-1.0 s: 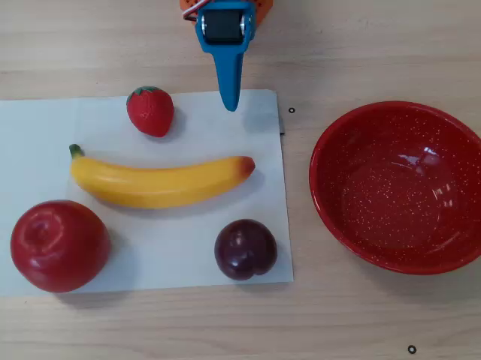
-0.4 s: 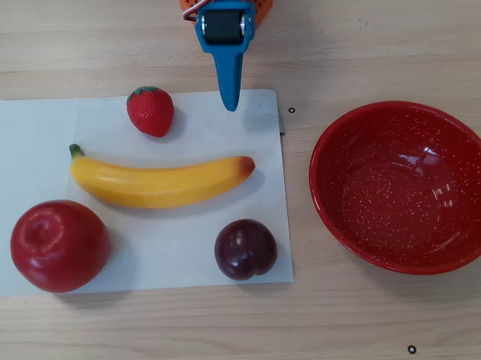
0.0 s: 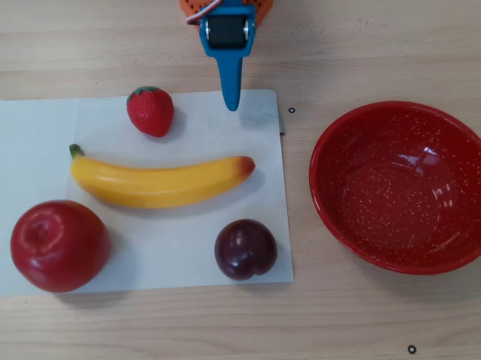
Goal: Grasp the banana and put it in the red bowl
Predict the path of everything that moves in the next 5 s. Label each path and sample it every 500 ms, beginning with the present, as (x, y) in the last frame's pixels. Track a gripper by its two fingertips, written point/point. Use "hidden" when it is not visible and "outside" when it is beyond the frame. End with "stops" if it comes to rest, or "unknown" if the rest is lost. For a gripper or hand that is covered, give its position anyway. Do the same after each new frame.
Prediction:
yellow banana: (161, 184) (161, 184) (161, 184) (161, 184) (161, 184) (161, 184) (161, 184) (161, 184) (156, 152) (152, 129) (170, 105)
blue robot gripper: (232, 110)/(232, 106) (216, 86)/(216, 83) (189, 92)/(190, 88) (166, 153)/(168, 131) (159, 214)/(160, 149) (169, 242)/(164, 157) (172, 254)/(165, 162) (172, 224)/(167, 167) (166, 187)/(161, 136) (170, 166)/(165, 112) (204, 146)/(198, 89)

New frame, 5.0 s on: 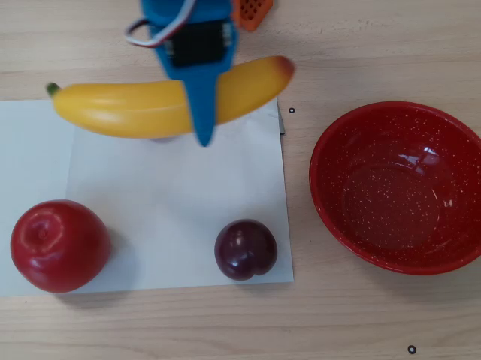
yellow banana: (170, 105) (292, 97) (367, 101) (378, 150) (403, 167) (418, 169) (415, 171) (413, 173) (415, 170) (414, 171) (416, 165)
blue robot gripper: (204, 146)/(198, 89) (347, 124)/(316, 78) (429, 117)/(386, 76) (422, 151)/(386, 116) (384, 120)/(370, 108) (330, 70)/(327, 66) (250, 49)/(250, 46) (224, 86)/(224, 83) (229, 107)/(229, 104) (231, 115)/(231, 111) (230, 111)/(230, 108)

